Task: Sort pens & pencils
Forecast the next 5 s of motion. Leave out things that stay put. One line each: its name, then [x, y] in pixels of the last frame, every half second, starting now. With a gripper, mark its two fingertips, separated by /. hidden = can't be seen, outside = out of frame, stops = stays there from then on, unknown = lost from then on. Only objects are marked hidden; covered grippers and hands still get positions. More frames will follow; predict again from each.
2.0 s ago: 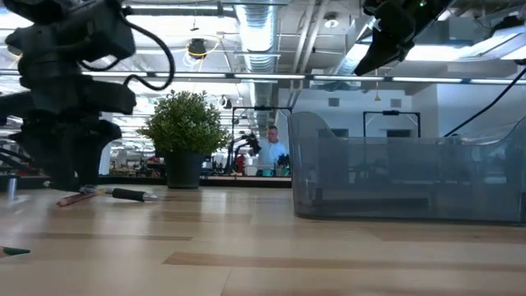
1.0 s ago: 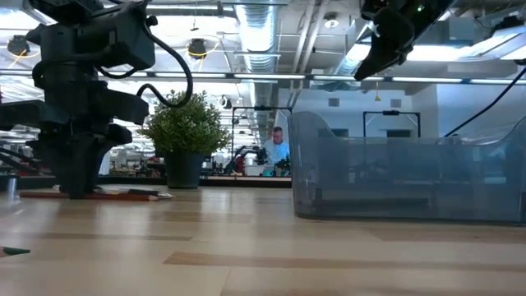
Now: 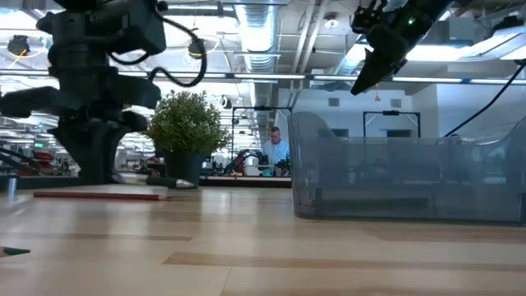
clear pen with black grip: [148, 181] [223, 116] [268, 92] [307, 78] [336, 64] [349, 49] [355, 38] [355, 33] [362, 29] [365, 34] [362, 43]
robot's left gripper: [104, 183]/[100, 183] [196, 131]/[194, 132] [256, 100]/[255, 100] [286, 99]/[284, 100] [300, 86]/[298, 87] [320, 65]/[318, 67] [323, 53]/[322, 56] [323, 47]/[322, 50] [321, 48]/[320, 51] [325, 47]/[324, 52] [292, 74]/[290, 78]
robot's right gripper: [351, 93]/[352, 94] [351, 93]/[352, 93] [363, 82]/[364, 84] [365, 55]/[365, 60] [361, 25]/[359, 49] [358, 16]/[355, 42] [356, 16]/[355, 43] [354, 25]/[354, 46] [357, 42]/[357, 47] [356, 35]/[356, 40] [376, 50]/[375, 55]

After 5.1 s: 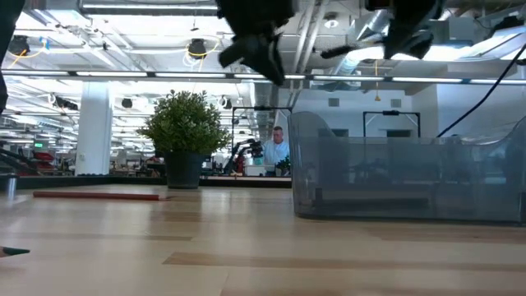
clear pen with black grip: [362, 45] [422, 49] [501, 87] hidden hidden hidden hidden hidden hidden hidden hidden
robot's left gripper: [281, 81]/[279, 84] [269, 86]/[267, 86] [265, 89]/[262, 89] [267, 88]/[265, 88] [267, 88]/[265, 88] [267, 88]/[265, 87] [266, 89]/[264, 88] [253, 75]/[251, 74] [210, 47]/[207, 44] [134, 84]/[131, 80] [21, 99]/[10, 93]
robot's right gripper: [387, 54]/[387, 59] [462, 47]/[460, 52] outside outside outside outside outside outside outside/[470, 9] [413, 18]/[415, 30] [377, 23]/[383, 32]

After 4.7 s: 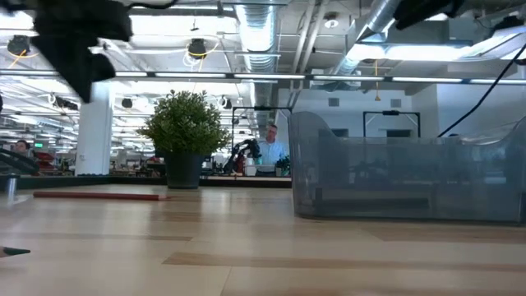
robot's left gripper: [87, 102]/[82, 98] outside outside outside outside outside outside outside outside outside outside
robot's right gripper: [395, 19]/[398, 30] [374, 28]/[381, 36] [371, 28]/[378, 36] [371, 27]/[378, 35] [371, 27]/[378, 35] [365, 28]/[373, 36] stops

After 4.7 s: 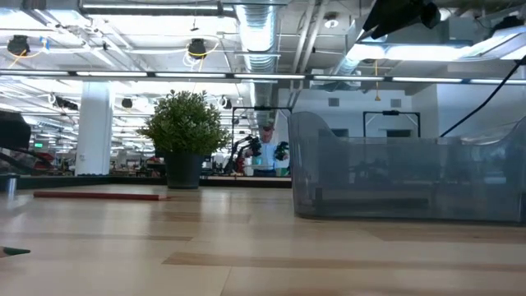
black pen: hidden hidden hidden hidden [123, 154] [203, 96] [252, 53] [271, 37] [277, 47] [287, 53] [293, 42]
robot's left gripper: outside outside outside outside [91, 176]/[88, 176] [193, 117]/[191, 117] [249, 70]/[247, 70] [267, 52]/[266, 52] [269, 61]/[268, 62] [280, 64]/[279, 66] [285, 50]/[284, 52]
robot's right gripper: [364, 30]/[372, 38] [364, 30]/[372, 38] [364, 30]/[372, 38] [365, 30]/[372, 39] [365, 34]/[369, 46] [348, 53]/[350, 63] [332, 22]/[328, 39] [329, 18]/[319, 35] [305, 10]/[311, 37] [297, 4]/[309, 39] [296, 14]/[309, 46]

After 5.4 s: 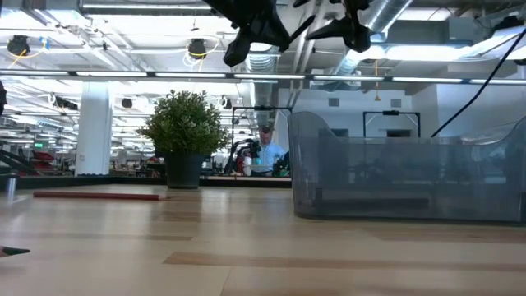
black pen: [298, 33] [301, 25] [302, 25] [305, 26] [305, 27] [345, 74] [403, 78] [475, 81] [519, 104] hidden hidden
robot's left gripper: [289, 42]/[288, 44] [293, 34]/[292, 36] [291, 34]/[291, 36] [292, 33]/[290, 38] [285, 36]/[282, 47] [250, 33]/[248, 42] [225, 60]/[222, 64] [231, 60]/[229, 63] stops
robot's right gripper: [294, 7]/[306, 40] [294, 4]/[302, 31] [298, 16]/[301, 26] [300, 21]/[303, 30] [302, 25]/[305, 32] [344, 71]/[348, 76] [423, 68]/[424, 73] outside outside outside outside

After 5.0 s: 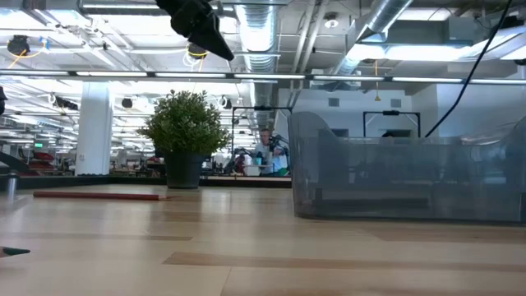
robot's left gripper: [233, 59]/[232, 60] [233, 59]/[232, 60] [233, 59]/[232, 60] [233, 59]/[232, 60] [220, 71]/[218, 71] [169, 90]/[164, 87] [132, 96]/[123, 90] [107, 136]/[92, 132] [94, 172]/[74, 168] [108, 168]/[83, 168] [88, 188]/[61, 191]
robot's right gripper: outside outside outside outside [481, 78]/[480, 82] [386, 57]/[389, 59] [367, 60]/[370, 62] stops

